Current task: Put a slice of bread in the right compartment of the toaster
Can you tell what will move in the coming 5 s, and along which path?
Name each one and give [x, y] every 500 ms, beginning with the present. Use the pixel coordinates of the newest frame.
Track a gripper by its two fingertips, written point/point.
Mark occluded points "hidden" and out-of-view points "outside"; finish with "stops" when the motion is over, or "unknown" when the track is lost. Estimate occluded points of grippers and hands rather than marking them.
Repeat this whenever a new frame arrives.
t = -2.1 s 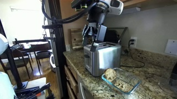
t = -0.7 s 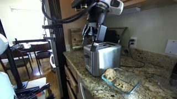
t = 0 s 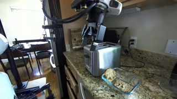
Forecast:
black robot gripper: [84, 45]/[92, 51] [84, 45]/[93, 51] [87, 46]/[96, 52] [93, 49]/[103, 55] [97, 53]/[107, 59] [102, 56]/[113, 63] [106, 58]/[119, 67] [106, 59]/[119, 68] [105, 59]/[119, 68] [102, 60]/[116, 68] [99, 61]/[112, 69]

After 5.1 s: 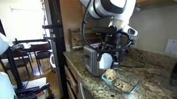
black robot gripper: [99, 61]/[112, 69] [99, 61]/[112, 69] [99, 62]/[112, 70] [99, 62]/[112, 70] [100, 63]/[113, 72] [107, 68]/[121, 77] [107, 70]/[121, 79] [107, 70]/[121, 79] [107, 69]/[121, 79] stops

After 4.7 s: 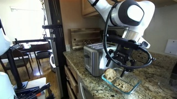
rounded bread slice: [110, 75] [110, 75] [111, 76] [111, 76] [111, 76] [111, 76] [111, 76] [111, 76] [112, 77] [115, 78] [116, 80]
bread slice with brown crust: [123, 86] [123, 86] [123, 86] [123, 86] [123, 86] [123, 86] [123, 86] [123, 86] [124, 86] [127, 85] [130, 86]
black robot gripper: [107, 66]/[121, 77] [106, 68]/[120, 79] [105, 69]/[119, 79] [105, 68]/[118, 79] [105, 68]/[118, 79] [104, 70]/[118, 81] [104, 71]/[117, 81] [104, 71]/[116, 81] [105, 73]/[115, 81] [106, 75]/[112, 80] [108, 76]/[110, 78]

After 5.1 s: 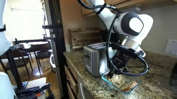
rounded bread slice: [117, 81] [119, 80] [124, 78] [127, 77] [129, 76] [128, 76] [125, 74] [122, 73] [120, 69] [120, 64] [121, 61]
black robot gripper: [108, 76]/[110, 78] [110, 76]/[113, 78] [116, 74]/[118, 76] [118, 74]/[120, 75] [119, 74]/[122, 76] [118, 73]/[121, 75] [115, 72]/[117, 74] [111, 71]/[114, 72] [109, 68]/[111, 69] [109, 63]/[111, 64] [110, 60]/[112, 61]

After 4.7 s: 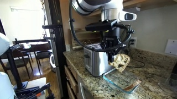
rounded bread slice: [121, 62] [121, 60] [119, 56] [117, 52] [115, 50] [114, 47] [113, 45] [111, 43] [108, 42] [105, 40] [102, 40]
black robot gripper: [109, 61]/[111, 62] [110, 60]/[112, 61] [108, 56]/[110, 57] [106, 52]/[108, 53] [105, 50]/[107, 51] [104, 48]/[106, 49] [103, 46]/[104, 47] [101, 44]/[103, 45] [99, 42]/[101, 43] [96, 41]/[98, 42] [93, 40]/[95, 41]

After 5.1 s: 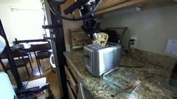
rounded bread slice: [101, 39] [98, 39] [94, 39] [93, 39] [94, 39] [96, 39] [97, 39] [98, 40] [100, 40] [100, 41] [101, 41]
black robot gripper: [93, 40]/[94, 41] [90, 40]/[92, 40] [87, 39]/[88, 40] [86, 39]/[87, 40] [87, 39]/[89, 40] [88, 39]/[90, 40] [90, 39]/[92, 40] [92, 40]/[93, 41] [93, 40]/[94, 41] [93, 41]/[95, 41] [94, 41]/[96, 42]

